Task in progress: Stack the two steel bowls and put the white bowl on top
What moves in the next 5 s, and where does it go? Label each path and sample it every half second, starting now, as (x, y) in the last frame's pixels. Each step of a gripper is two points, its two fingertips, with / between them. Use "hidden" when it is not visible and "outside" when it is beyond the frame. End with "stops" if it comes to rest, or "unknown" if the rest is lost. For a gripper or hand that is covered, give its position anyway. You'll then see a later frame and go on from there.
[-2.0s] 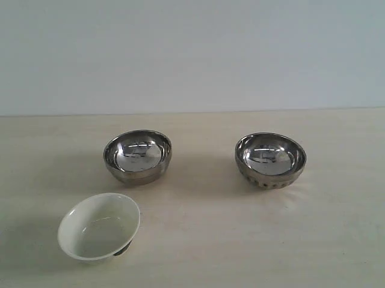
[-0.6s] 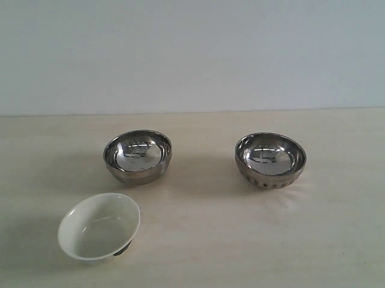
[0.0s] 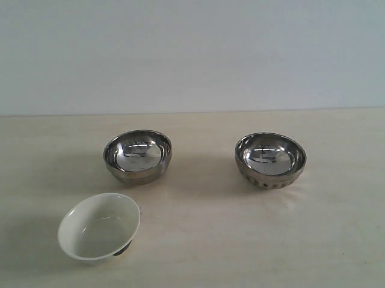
smooth steel bowl: (138, 157) (138, 157) (138, 157) (136, 159) (133, 161) (130, 145) (157, 115) (187, 172) (197, 204) (194, 213) (194, 219)
robot's right gripper: outside (233, 70)/(272, 73) (155, 143)/(187, 142) (144, 162)/(173, 162) (154, 166)/(167, 167) (159, 155)/(160, 155) (186, 105)/(188, 105) (216, 166)/(218, 166) (227, 204)/(228, 204) (222, 203)/(224, 203) (223, 211)/(224, 211)

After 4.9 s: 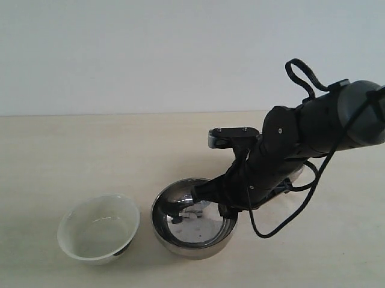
robot's right gripper: (223, 211)/(224, 211) (223, 215)/(225, 215) (215, 221)/(231, 219) (221, 155)/(240, 155) (310, 125)/(331, 129) (307, 158)/(326, 161) (303, 148)/(322, 152) (287, 160)/(305, 163) (287, 159)/(305, 163) (288, 170)/(303, 173) (290, 153)/(302, 155)

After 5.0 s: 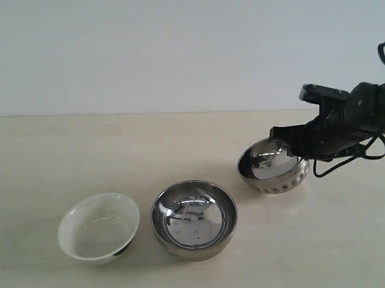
dimpled steel bowl: (274, 165) (279, 120) (250, 150) (220, 180) (197, 204) (198, 205) (200, 209) stops
robot's right gripper: (290, 153)/(302, 155) (296, 106)/(310, 108) (218, 148)/(232, 148) (209, 182)/(222, 181) (209, 185)/(222, 184) (209, 185)/(222, 184) (204, 186)/(226, 184) (203, 168)/(224, 166) (206, 177)/(231, 171) (220, 196)/(242, 190) (221, 193)/(246, 184)

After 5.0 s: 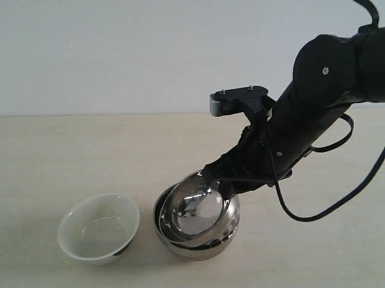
smooth steel bowl: (196, 220) (196, 244) (196, 238) stops
dimpled steel bowl: (200, 209) (196, 221) (196, 224) stops
white ceramic bowl: (99, 228) (99, 228) (99, 228) (99, 228) (99, 228) (99, 228) (99, 228) (98, 228) (89, 222) (74, 177) (159, 157)
robot's right gripper: (221, 193)/(246, 184) (230, 201)/(231, 201) (225, 197)/(225, 197) (212, 199)/(233, 191) (190, 177)/(190, 177) (105, 188)/(138, 168) (93, 202)/(122, 181) (100, 219)/(127, 197) (109, 207)/(112, 206) (93, 169)/(94, 168) (185, 137)/(185, 136)

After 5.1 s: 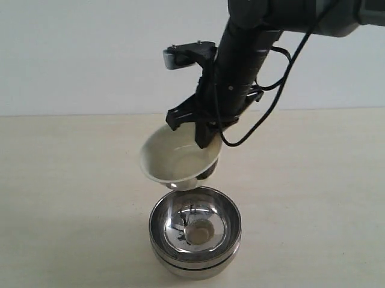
white ceramic bowl: (180, 154) (187, 176) (193, 198) (200, 220) (200, 220) (199, 221) (198, 224) (196, 225) stops
robot's right gripper: (200, 144)/(200, 144) (219, 187)/(220, 187) (215, 192)/(217, 192) (203, 177)/(219, 171) (213, 173)/(213, 173) (219, 183)/(219, 182) (222, 189)/(222, 189) (223, 191)/(223, 191) (221, 185)/(221, 185) (222, 120)/(223, 120) outside

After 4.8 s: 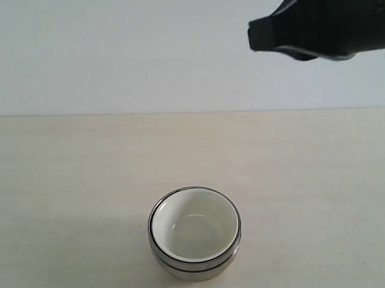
robot's right gripper: (252, 34)/(253, 34) outside outside outside outside outside outside outside outside stops

